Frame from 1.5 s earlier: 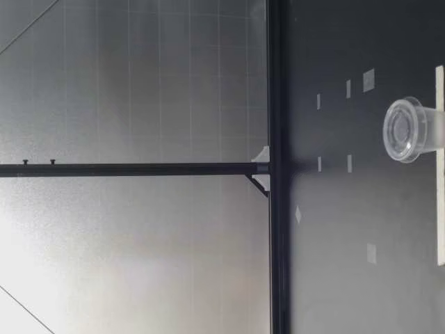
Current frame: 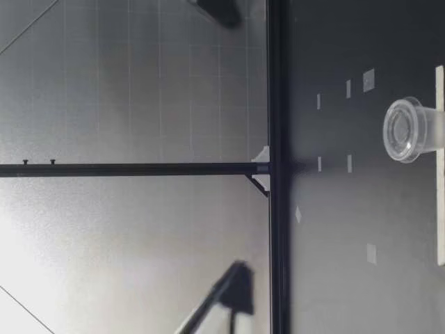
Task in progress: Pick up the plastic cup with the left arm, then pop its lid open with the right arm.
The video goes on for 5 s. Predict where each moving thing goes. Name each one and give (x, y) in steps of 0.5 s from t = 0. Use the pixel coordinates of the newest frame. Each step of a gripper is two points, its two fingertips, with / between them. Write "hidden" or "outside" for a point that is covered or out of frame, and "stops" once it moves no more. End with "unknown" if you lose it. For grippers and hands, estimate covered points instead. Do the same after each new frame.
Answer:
clear plastic cup with lid: (414, 130) (414, 130) (414, 130) (414, 130) (414, 130) (414, 129) (413, 124) (413, 120) (419, 114) (421, 112) (422, 112)
robot's left gripper: (228, 284)/(233, 293) (306, 245)/(328, 255) (358, 212)/(393, 217) (386, 188)/(431, 187) (384, 175)/(429, 172) (401, 160)/outside (399, 155)/outside (396, 152)/(444, 146) (394, 149)/(441, 142) (413, 142)/outside (411, 136)/outside
robot's right gripper: (214, 21)/(214, 21) (305, 83)/(305, 83) (344, 100)/(344, 100) (342, 100)/(342, 100) (353, 101)/(353, 101) (367, 101)/(367, 101) (382, 93)/(382, 93) (389, 84)/(389, 84) (401, 81)/(401, 81) (399, 83)/(399, 83) (397, 87)/(397, 87)

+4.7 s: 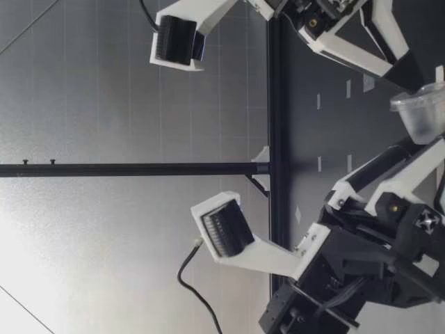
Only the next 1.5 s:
clear plastic cup with lid: (421, 112) (423, 113) (290, 121) (204, 131)
robot's left gripper: (413, 142)/outside (419, 135)/outside (291, 146)/(304, 145) (214, 154)/(224, 153)
robot's right gripper: (399, 83)/(399, 83) (398, 86)/(398, 86) (224, 70)/(253, 64) (140, 90)/(244, 106)

